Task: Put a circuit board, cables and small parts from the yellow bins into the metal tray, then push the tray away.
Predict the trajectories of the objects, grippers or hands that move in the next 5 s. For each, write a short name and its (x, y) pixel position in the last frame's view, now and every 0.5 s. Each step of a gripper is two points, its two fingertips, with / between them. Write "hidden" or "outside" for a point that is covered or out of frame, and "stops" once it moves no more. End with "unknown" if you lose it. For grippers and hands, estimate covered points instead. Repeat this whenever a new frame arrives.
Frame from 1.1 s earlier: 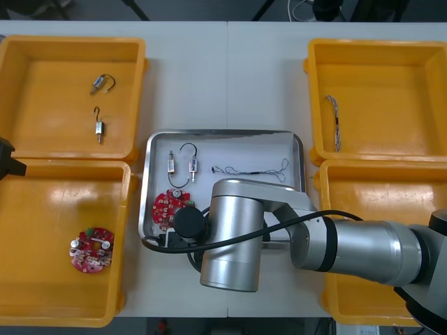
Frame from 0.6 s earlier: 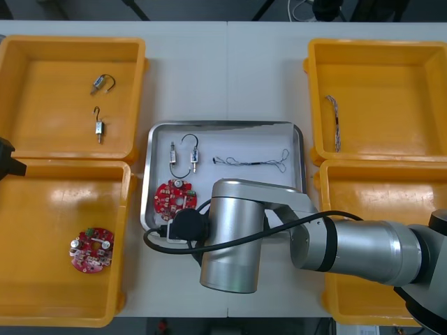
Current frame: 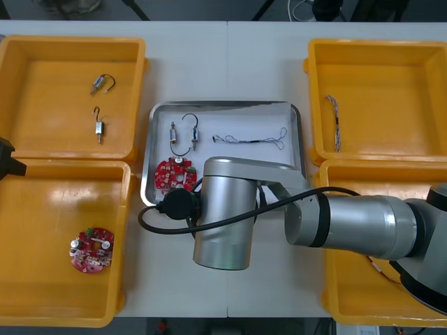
metal tray with electronic parts: (224, 155) (223, 134) (224, 116) (223, 100) (220, 88) (224, 79) (225, 74) stops
robot's right gripper: (222, 210)/(222, 204) (221, 185)/(221, 179) (223, 162)/(223, 157) (221, 143)/(221, 138) (219, 131)/(219, 126) (221, 122)/(222, 117) (222, 127)/(223, 108) (210, 135)/(213, 113) (230, 160)/(238, 136) (264, 152)/(281, 133) (316, 143)/(340, 132)

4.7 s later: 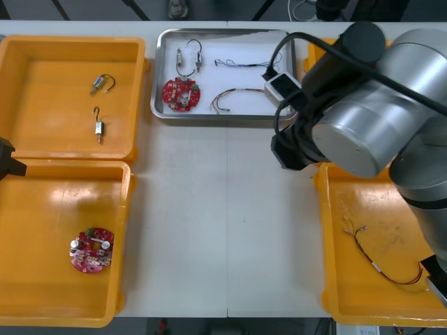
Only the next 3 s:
robot's right gripper: (283, 152)/(304, 138) (341, 148)/(365, 138) (389, 170)/(416, 169) (413, 198)/(441, 200) (418, 205)/(446, 206) stops

